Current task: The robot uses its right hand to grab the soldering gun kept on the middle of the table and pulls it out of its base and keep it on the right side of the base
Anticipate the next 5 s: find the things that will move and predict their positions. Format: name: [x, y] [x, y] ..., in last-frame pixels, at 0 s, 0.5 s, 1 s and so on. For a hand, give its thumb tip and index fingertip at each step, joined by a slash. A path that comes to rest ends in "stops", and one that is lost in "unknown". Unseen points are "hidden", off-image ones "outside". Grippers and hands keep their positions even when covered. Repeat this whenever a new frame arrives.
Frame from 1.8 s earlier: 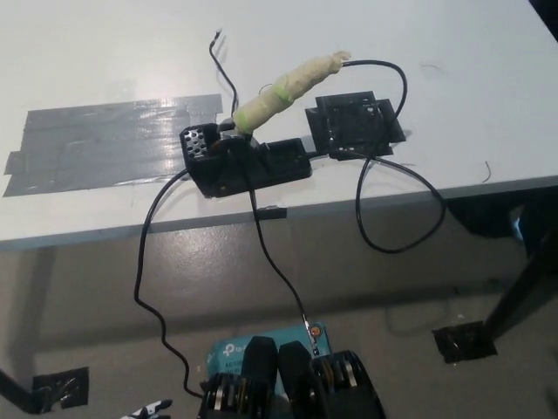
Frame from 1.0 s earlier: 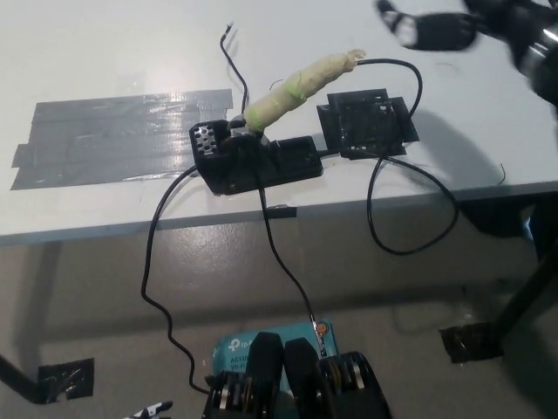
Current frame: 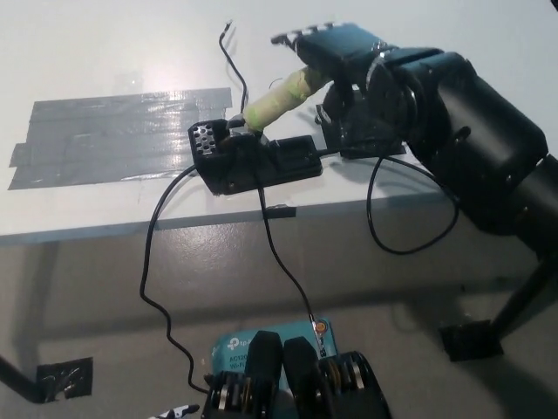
soldering iron with yellow taped handle: [298, 92] [303, 97] [307, 101] [306, 98] [311, 80] [334, 77] [375, 81] [451, 65] [467, 68] [440, 118] [419, 176]
right hand: [318, 112]/[273, 40] [319, 109]/[286, 58] [320, 106]/[300, 73] [342, 87]/[327, 63] [428, 12]/[415, 0] [458, 5]/[443, 0] [492, 3]/[476, 0] outside outside outside [433, 113]/[425, 88]

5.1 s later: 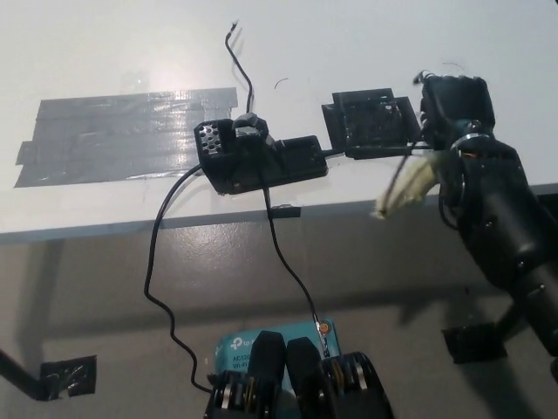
soldering iron with yellow taped handle: [418, 179] [429, 161] [471, 124] [461, 143] [460, 149] [462, 138] [472, 138] [472, 138] [472, 138] [461, 139] [464, 139]
right hand: [427, 118]/[418, 81] [455, 92]/[449, 77] [510, 9]/[504, 0] [457, 93]/[460, 55] [443, 134]/[439, 87] [464, 134]/[450, 81] [474, 105]/[456, 50] [534, 62]/[556, 9] outside [538, 390]/[551, 335] [515, 397]/[525, 341]

